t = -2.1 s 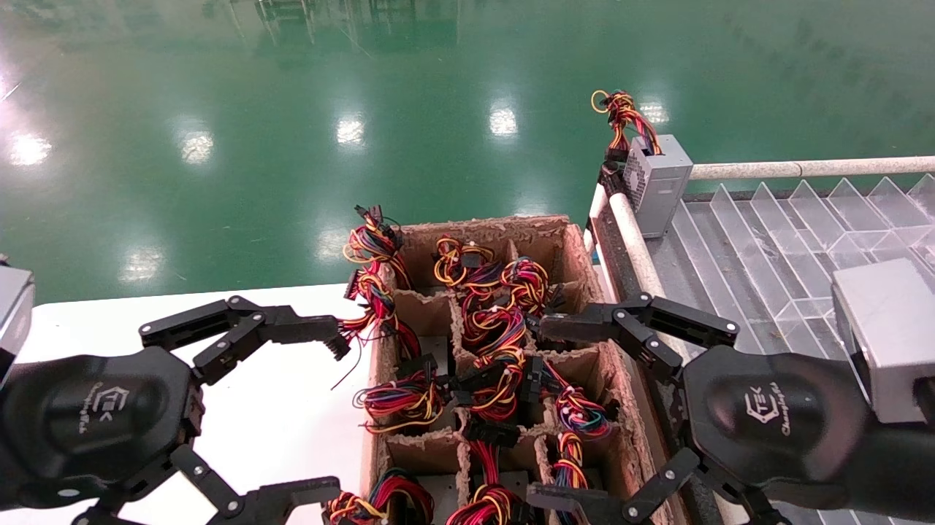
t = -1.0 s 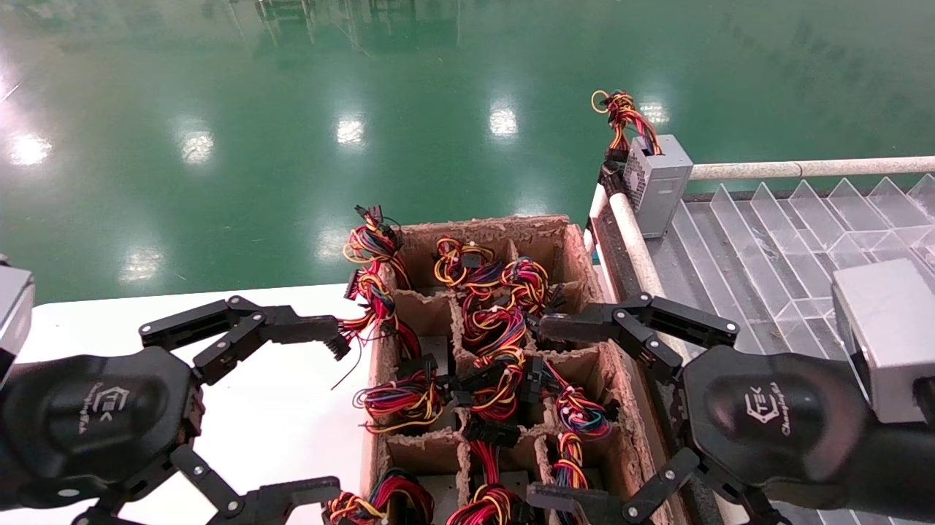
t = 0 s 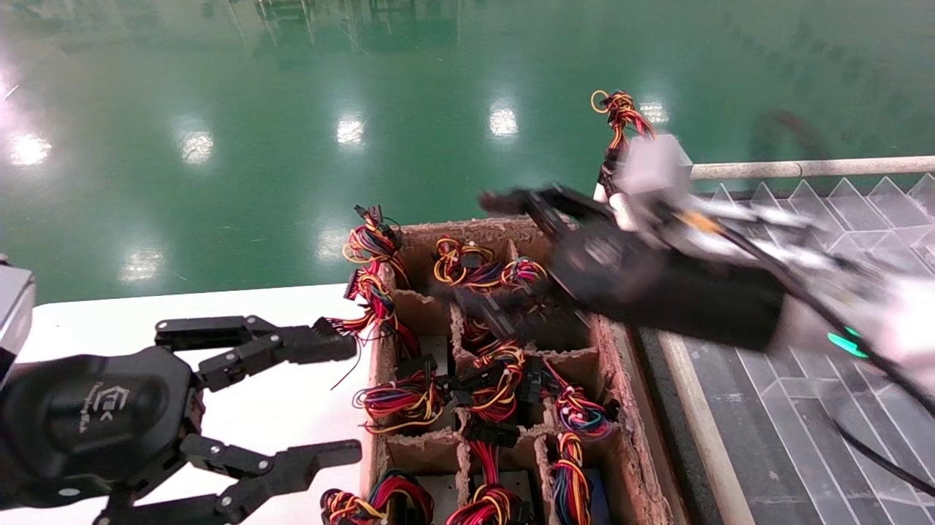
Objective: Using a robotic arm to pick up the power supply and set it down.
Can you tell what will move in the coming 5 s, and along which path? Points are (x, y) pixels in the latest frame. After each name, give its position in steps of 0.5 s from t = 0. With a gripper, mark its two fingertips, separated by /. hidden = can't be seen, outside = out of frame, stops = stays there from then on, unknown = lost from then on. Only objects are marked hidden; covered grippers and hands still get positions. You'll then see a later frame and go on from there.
grey power supply with colored cables: (406, 277) (406, 277) (406, 277) (406, 277) (406, 277) (405, 273) (409, 238) (421, 170) (492, 35) (676, 40) (742, 80)
robot's left gripper: (350, 463)/(351, 353) (363, 426)/(363, 381) (365, 408)/(365, 397) stops
robot's right gripper: (440, 310)/(471, 239) (340, 248)/(381, 203) (334, 259)/(376, 218) (336, 271)/(374, 235) (344, 270)/(370, 247) (354, 248)/(364, 239) (356, 189)/(364, 181) (364, 6)/outside outside outside outside

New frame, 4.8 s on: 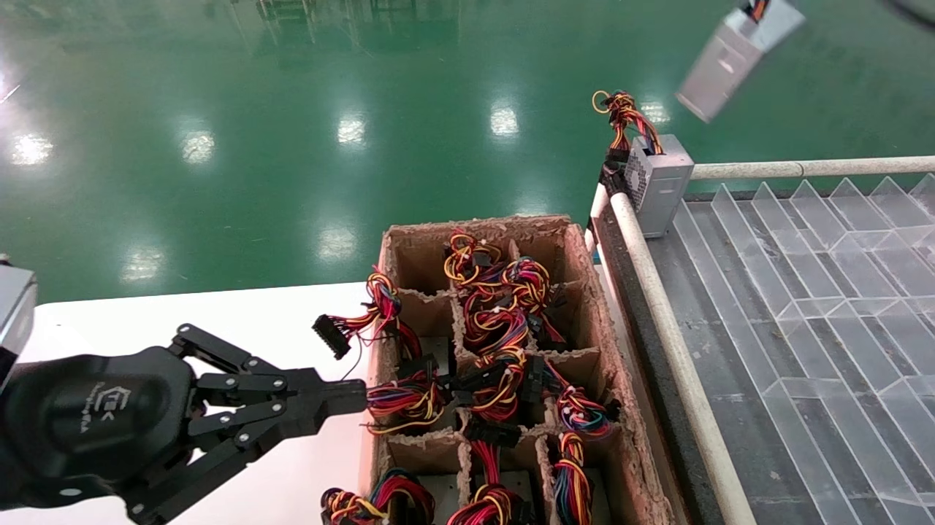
grey power supply with colored cables: (739, 54) (747, 120) (749, 140) (740, 150) (722, 155) (710, 162) (710, 168) (709, 169) stops
robot's left gripper: (365, 406)/(365, 399) (365, 406)/(365, 399) (365, 406)/(365, 399) (365, 406)/(365, 399) (365, 406)/(365, 399) (365, 406)/(365, 399) (365, 406)/(365, 399) (365, 413)/(364, 393) (359, 438)/(359, 370) (344, 474)/(346, 345) (334, 489)/(338, 336)
robot's right gripper: outside (761, 6)/outside (765, 32)/(771, 19) (745, 54)/(749, 42) (692, 70)/(695, 58) (687, 90)/(691, 79) (686, 87)/(691, 75) (691, 42)/(706, 14) (631, 60)/(661, 8) (566, 136)/(603, 79) (536, 216)/(569, 153)

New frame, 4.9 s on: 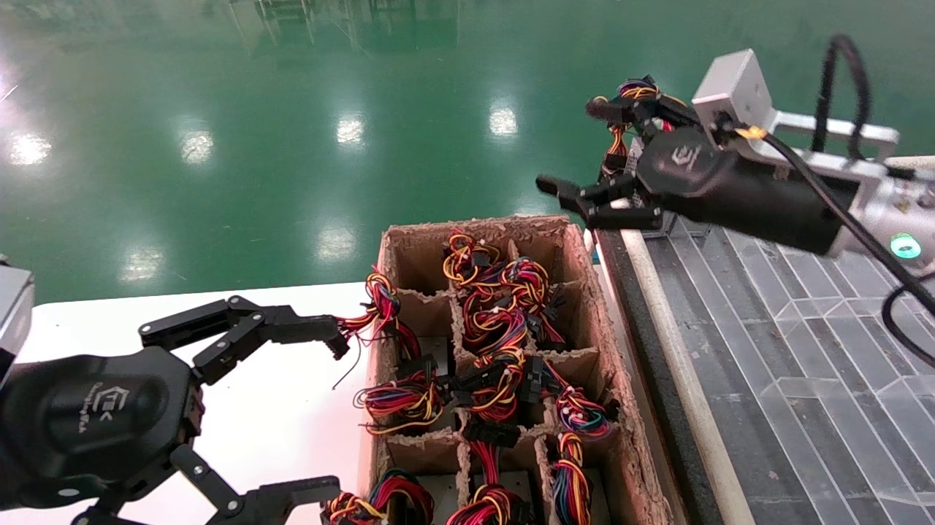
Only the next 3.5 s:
robot's right gripper: (540, 197)/(575, 136) (529, 328)/(552, 242) outside/(543, 386) (544, 524)/(544, 382) (542, 510)/(544, 373) stops

